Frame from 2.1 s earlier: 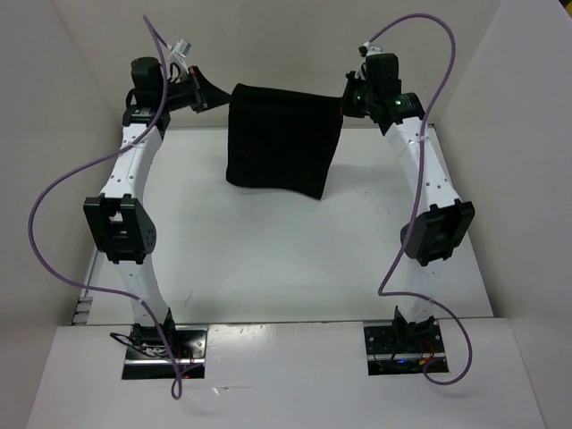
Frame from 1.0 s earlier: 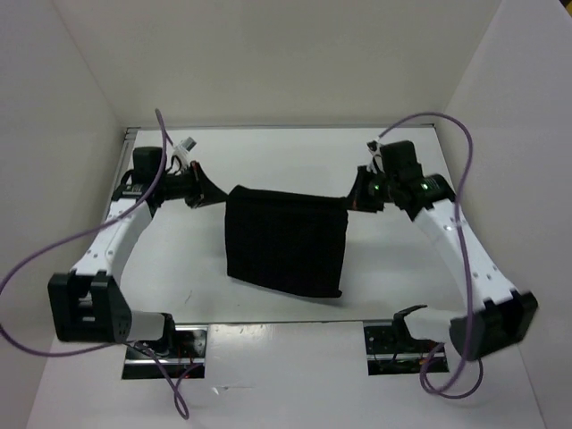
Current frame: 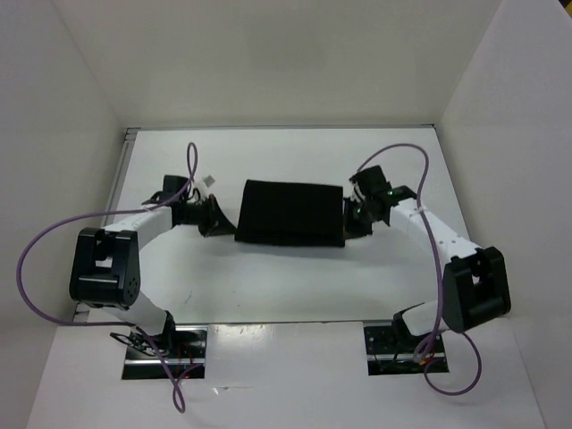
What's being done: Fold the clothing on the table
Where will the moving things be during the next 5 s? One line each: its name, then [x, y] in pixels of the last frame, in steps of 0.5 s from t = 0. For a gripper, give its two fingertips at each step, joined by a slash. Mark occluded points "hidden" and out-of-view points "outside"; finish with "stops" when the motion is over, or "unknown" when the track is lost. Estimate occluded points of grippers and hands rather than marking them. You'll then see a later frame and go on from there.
black cloth garment: [291, 214] [290, 249] [293, 249] [294, 247] [294, 246] [293, 245] [293, 245] [294, 241] [296, 236] stops
robot's left gripper: [238, 230]/[238, 230] [234, 231]/[234, 231] [249, 218]/[249, 218] [256, 216]/[256, 216] [256, 213]/[256, 213] [253, 190]/[255, 189] [260, 227]/[260, 227] [261, 238]/[261, 238] [261, 227]/[261, 227] [257, 215]/[257, 215] [264, 220]/[264, 220]
robot's right gripper: [339, 237]/[339, 237] [335, 245]/[335, 245] [344, 247]/[344, 247] [346, 248]/[346, 248] [343, 239]/[346, 240] [349, 224]/[349, 224] [328, 249]/[328, 249] [330, 242]/[330, 242] [340, 210]/[354, 214] [341, 229]/[354, 233] [341, 234]/[341, 234]

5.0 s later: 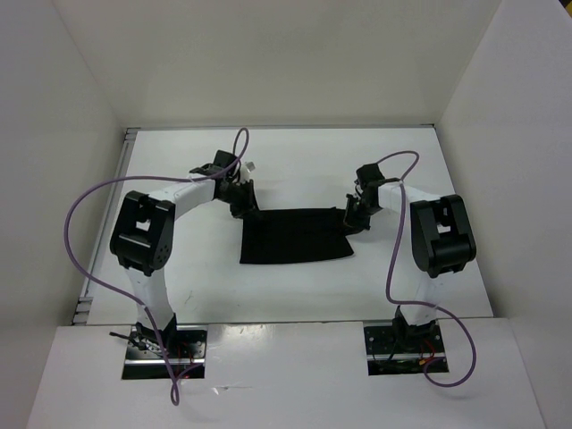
black cloth garment: [296, 236] [294, 236] [293, 237] [293, 237] [293, 236] [286, 234] [283, 234] [280, 234] [276, 235] [273, 236] [270, 237]
robot's left gripper: [264, 220]/[264, 220] [288, 224]/[288, 224] [289, 259]/[289, 259] [293, 264]/[293, 264] [300, 264]/[300, 264] [300, 258]/[300, 258] [257, 203]/[257, 203] [238, 231]/[238, 231] [246, 238]/[246, 238] stops
robot's right gripper: [341, 234]/[341, 234] [338, 235]/[338, 235] [338, 235]/[338, 235] [338, 235]/[338, 235] [336, 217]/[336, 217] [309, 217]/[309, 217] [302, 214]/[302, 214] [294, 213]/[294, 213] [278, 215]/[278, 215] [263, 220]/[263, 220] [249, 229]/[257, 230]

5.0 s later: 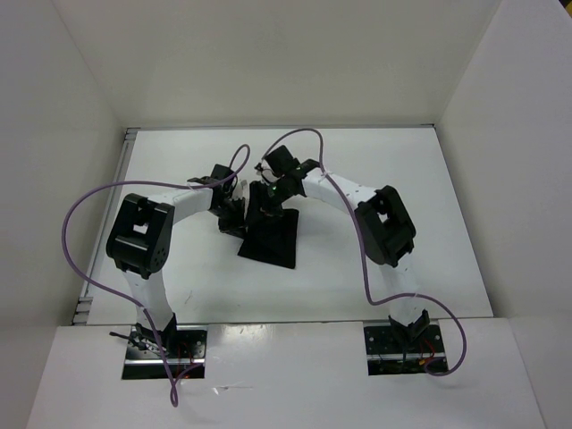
black cloth garment: [270, 237] [270, 238] [270, 238] [270, 238] [270, 238] [270, 238] [269, 231] [267, 225] [266, 226] [262, 220] [254, 217]
robot's left gripper: [247, 238]/[247, 238] [247, 238]/[247, 238] [240, 227]/[240, 227] [235, 241]/[235, 241] [241, 243]/[253, 240] [246, 247]/[254, 245] [254, 244]/[254, 244] [259, 219]/[259, 219] [252, 226]/[252, 226] [246, 219]/[246, 219] [225, 209]/[238, 207]
robot's right gripper: [245, 226]/[253, 228] [251, 208]/[257, 209] [282, 228]/[289, 228] [283, 228]/[291, 228] [284, 230]/[293, 231] [286, 233]/[295, 233] [288, 239]/[297, 239] [289, 239]/[298, 240] [290, 242]/[299, 242] stops

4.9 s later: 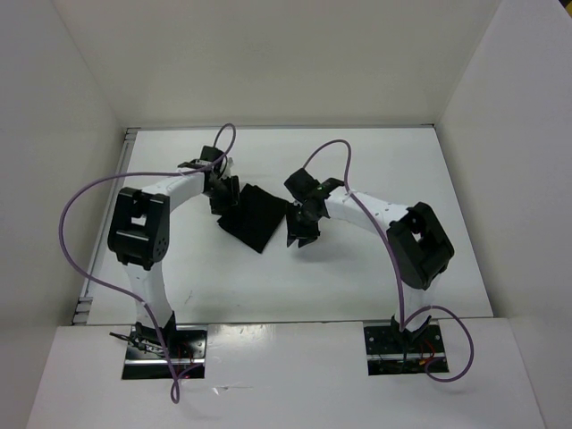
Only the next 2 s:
black cloth garment: [255, 217] [250, 217] [256, 219] [262, 221] [268, 223]
robot's left gripper: [231, 215]/[243, 212] [223, 195]/[223, 195] [242, 221]/[242, 221] [239, 223]/[239, 223] [237, 206]/[243, 205]
robot's right gripper: [288, 245]/[298, 245] [273, 229]/[280, 229] [256, 210]/[256, 210] [273, 207]/[273, 207] [298, 201]/[298, 201]

